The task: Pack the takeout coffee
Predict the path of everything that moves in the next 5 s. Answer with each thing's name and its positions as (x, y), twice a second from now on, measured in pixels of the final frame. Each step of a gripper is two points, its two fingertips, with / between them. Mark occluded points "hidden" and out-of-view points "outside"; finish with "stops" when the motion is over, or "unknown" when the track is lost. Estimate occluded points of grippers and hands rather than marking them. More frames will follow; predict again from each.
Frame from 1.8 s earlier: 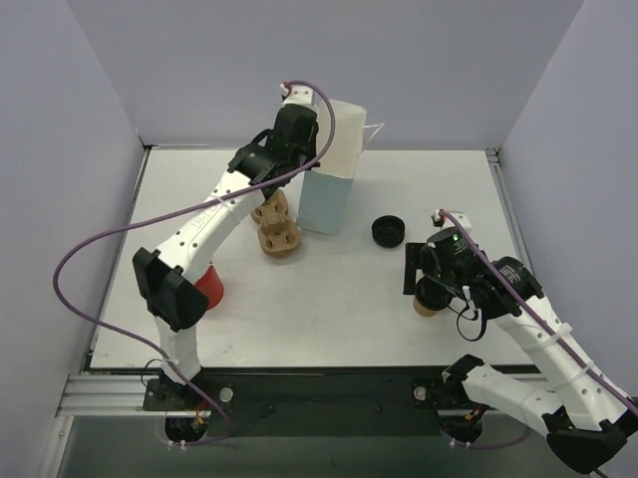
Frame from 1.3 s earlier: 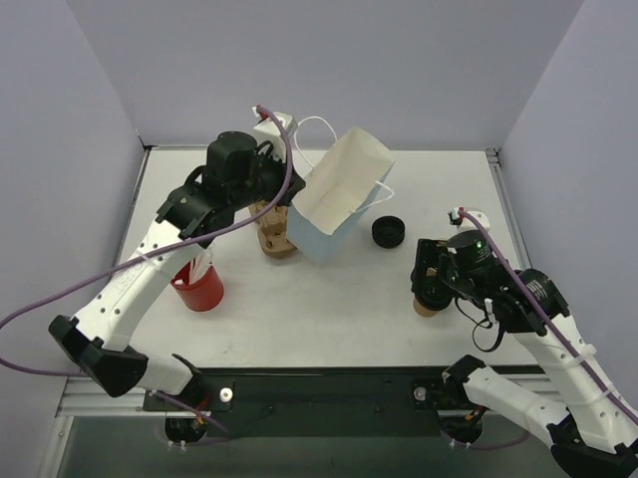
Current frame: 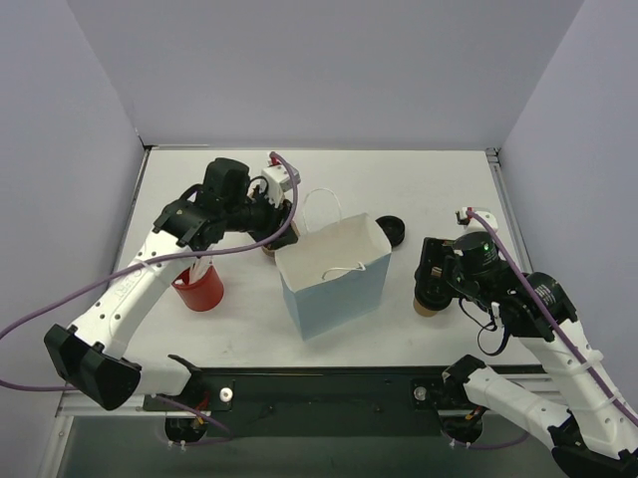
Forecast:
robot's left gripper: (287, 230)/(298, 240) (247, 206)/(275, 217) (224, 182)/(256, 181) (243, 181)/(267, 174) (262, 205)/(279, 198) (262, 216)/(279, 210) (260, 220)/(278, 214) (263, 223)/(279, 218) (265, 221)/(278, 218) (262, 213)/(276, 212) (258, 213)/(273, 212)
robot's right gripper: (417, 274)/(454, 276) (411, 272)/(447, 274) (403, 266)/(437, 267) (396, 262)/(429, 265) (404, 262)/(436, 265) (404, 257)/(436, 262) (398, 253)/(430, 258) stops

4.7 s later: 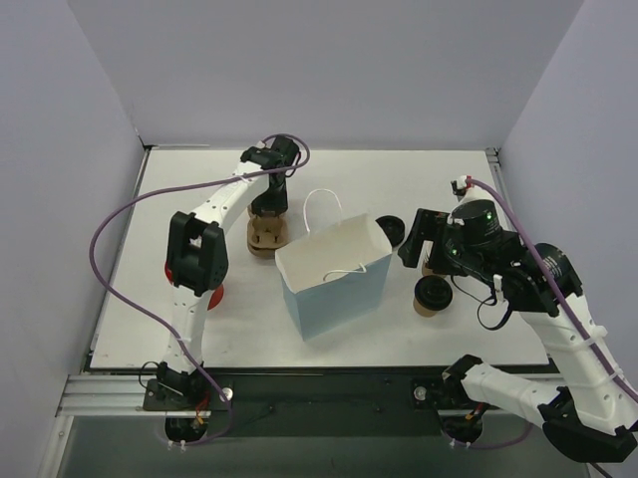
brown pulp cup carrier: (268, 217) (268, 219) (268, 219) (268, 219) (268, 218) (267, 215) (268, 215) (269, 214) (270, 203) (276, 162) (307, 176)
robot's left gripper: (259, 215)/(275, 214) (256, 212)/(275, 212) (258, 217)/(275, 218) (260, 219)/(272, 220) (261, 218)/(273, 218) (259, 214)/(272, 214) (260, 213)/(273, 212) (261, 213)/(274, 213) (262, 210)/(274, 210) (267, 162)/(280, 161) (292, 159)/(303, 165)
robot's right gripper: (401, 252)/(433, 255) (400, 248)/(432, 252) (398, 248)/(431, 252) (397, 248)/(429, 252) (395, 248)/(427, 251) (395, 247)/(427, 251) (394, 246)/(427, 249) (394, 245)/(427, 248) (393, 244)/(426, 247) (389, 238)/(422, 238) (388, 238)/(420, 232)

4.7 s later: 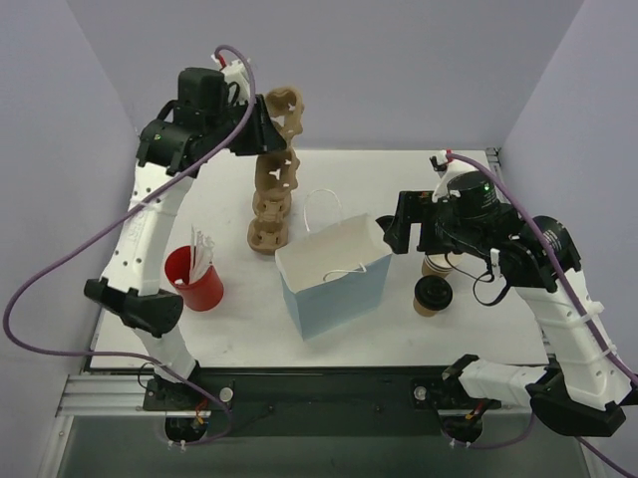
brown pulp cup carrier: (279, 142) (326, 200) (335, 222) (333, 242) (331, 252) (332, 255) (331, 254) (333, 261) (333, 263) (327, 270) (323, 272)
robot's left gripper: (272, 145)/(285, 144) (312, 192)/(322, 200) (330, 224)/(339, 235) (327, 236)/(336, 248) (328, 245)/(336, 257) (326, 247)/(335, 259) (325, 239)/(334, 252) (329, 254)/(338, 267) (328, 258)/(337, 270) (324, 271)/(332, 283) (318, 258)/(339, 283)
robot's right gripper: (386, 238)/(419, 235) (395, 239)/(426, 231) (405, 247)/(437, 238) (407, 250)/(438, 239) (404, 248)/(436, 238) (405, 249)/(437, 239) (406, 251)/(438, 242) (407, 253)/(439, 243) stops

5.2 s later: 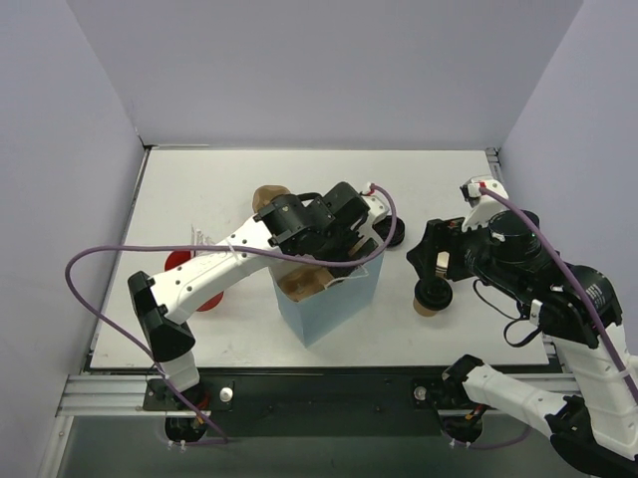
light blue paper bag: (327, 279) (327, 278) (327, 278) (328, 277) (331, 278) (333, 279) (330, 278) (319, 272) (315, 267) stops
brown pulp cup carrier: (323, 272) (323, 271) (323, 271) (324, 274) (326, 282) (328, 286) (326, 287) hidden hidden hidden hidden
robot's left gripper: (321, 245)/(346, 272) (315, 222)/(351, 245) (246, 220)/(281, 220) (249, 249)/(278, 248) (253, 247)/(279, 249) (257, 258)/(278, 260) (260, 266)/(279, 267) (262, 247)/(262, 247) (254, 242)/(271, 246) (256, 238)/(268, 241) (265, 241)/(265, 241)
robot's right gripper: (410, 253)/(442, 246) (398, 243)/(428, 237) (369, 217)/(398, 211) (366, 230)/(367, 230) (373, 245)/(373, 245) (372, 249)/(372, 249) (372, 249)/(372, 249) (365, 248)/(377, 251) (370, 240)/(384, 244) (391, 232)/(407, 236) (422, 250)/(450, 262)

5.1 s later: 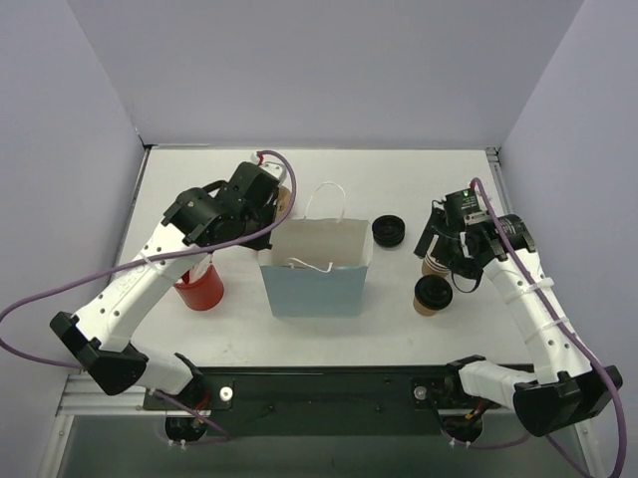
light blue paper bag: (316, 267) (314, 268) (322, 274) (319, 286) (320, 285) (321, 280) (320, 277) (319, 284) (323, 284) (328, 284) (333, 284)
brown pulp cup carrier: hidden (310, 273) (322, 280) (323, 278) (320, 278) (318, 281) (317, 281) (319, 283) (321, 277) (324, 273) (331, 275)
brown coffee cup with black lid: (432, 296) (432, 296) (432, 296) (432, 296) (429, 297) (426, 279) (383, 224) (318, 259) hidden hidden hidden
robot's left gripper: (264, 241)/(264, 241) (264, 241)/(264, 241) (272, 245)/(272, 245) (272, 252)/(272, 252) (270, 255)/(270, 255) (268, 260)/(268, 260) (269, 261)/(269, 261) (270, 259)/(270, 259) (275, 264)/(275, 264) (278, 268)/(278, 268) (284, 277)/(284, 277)
robot's right gripper: (421, 256)/(450, 269) (422, 277)/(454, 290) (420, 281)/(453, 292) (420, 283)/(448, 291) (420, 284)/(446, 291) (417, 270)/(444, 276) (386, 224)/(415, 215) (316, 272)/(338, 245) (317, 296)/(332, 265) (324, 306)/(332, 276) (332, 303)/(339, 275)

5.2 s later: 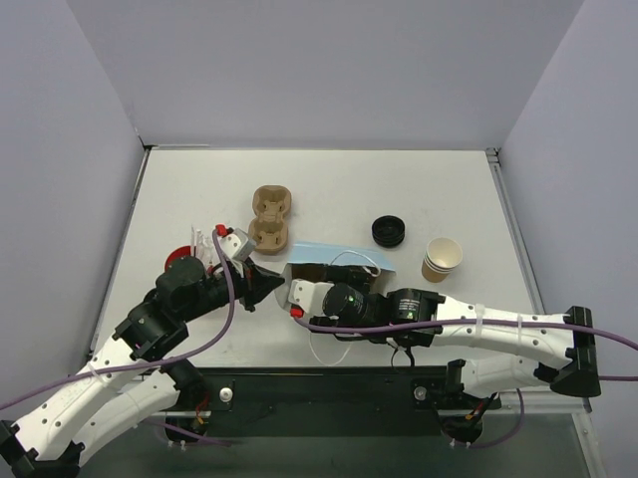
robot's left gripper: (283, 277)/(283, 277) (285, 276)/(285, 276) (287, 280)/(287, 280) (285, 283)/(285, 283) (286, 282)/(286, 282) (286, 288)/(286, 288) (287, 291)/(287, 291) stops
robot's right gripper: (334, 305)/(341, 277) (344, 301)/(347, 273) (344, 298)/(343, 271) (342, 286)/(343, 258) (349, 286)/(350, 259) (347, 289)/(347, 263) stops

